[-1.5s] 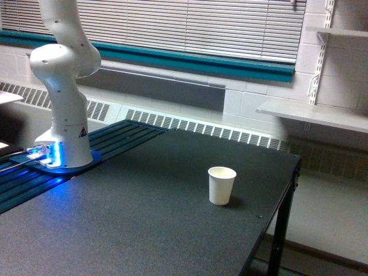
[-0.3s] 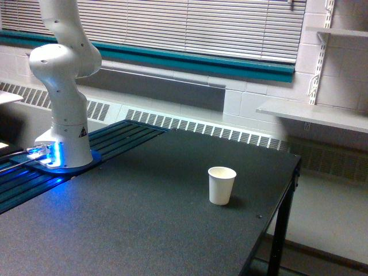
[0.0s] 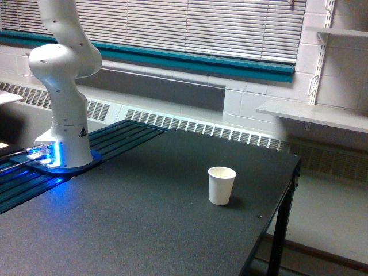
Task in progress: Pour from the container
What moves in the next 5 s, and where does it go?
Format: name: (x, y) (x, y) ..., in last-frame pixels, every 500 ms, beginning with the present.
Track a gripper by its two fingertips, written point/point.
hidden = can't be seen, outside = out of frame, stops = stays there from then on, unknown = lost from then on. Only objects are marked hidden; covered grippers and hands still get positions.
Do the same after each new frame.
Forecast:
clear plastic cup: hidden hidden hidden (259, 1) (255, 12) (243, 28) (229, 51) (219, 70) (213, 87) (209, 99) (206, 109)
brown almonds: hidden hidden hidden (257, 4) (251, 20) (239, 37) (223, 64) (212, 83) (205, 100) (200, 112) (197, 121)
gripper: outside outside outside outside (255, 11)/(256, 11) (242, 30)/(243, 30) (226, 58)/(228, 58) (216, 77)/(217, 77) (210, 94)/(211, 94) (202, 111)/(203, 110) (202, 118)/(203, 118)

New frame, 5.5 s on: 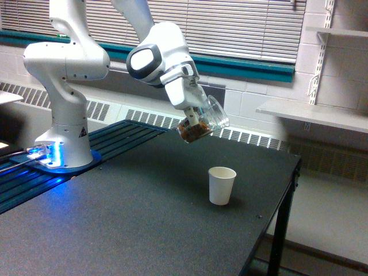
clear plastic cup: (204, 120) (203, 126) (204, 130) (202, 136) (198, 141) (196, 145) (197, 147) (198, 150) (195, 154) (196, 155) (199, 155)
brown almonds: (194, 131) (193, 135) (194, 139) (192, 144) (188, 148) (186, 151) (187, 153) (188, 156) (186, 158) (187, 159) (190, 159)
gripper: (200, 126)/(201, 126) (200, 131)/(201, 131) (203, 135)/(204, 135) (198, 141)/(199, 141) (195, 145)/(195, 145) (191, 150)/(192, 150) (192, 152)/(193, 152) (194, 154)/(195, 154) (192, 158)/(193, 158) (193, 160)/(193, 160) (197, 159)/(197, 159)

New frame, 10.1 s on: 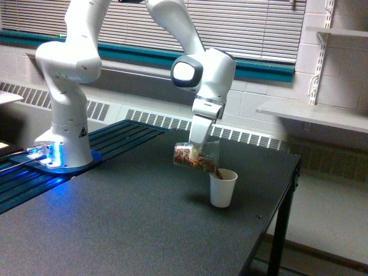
clear plastic cup: (198, 156) (200, 156) (199, 156) (200, 156) (203, 155) (204, 155) (205, 155) (203, 155) (204, 154) stops
brown almonds: (193, 160) (195, 162) (195, 163) (197, 163) (200, 164) (201, 164) (203, 165) (204, 167) (207, 170) (211, 174) (216, 179)

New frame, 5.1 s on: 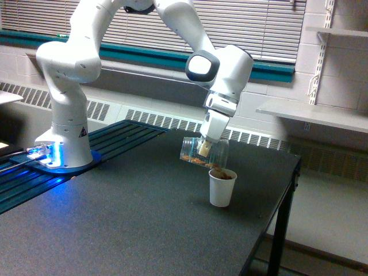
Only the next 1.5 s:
brown almonds: (217, 180) (221, 186) stops

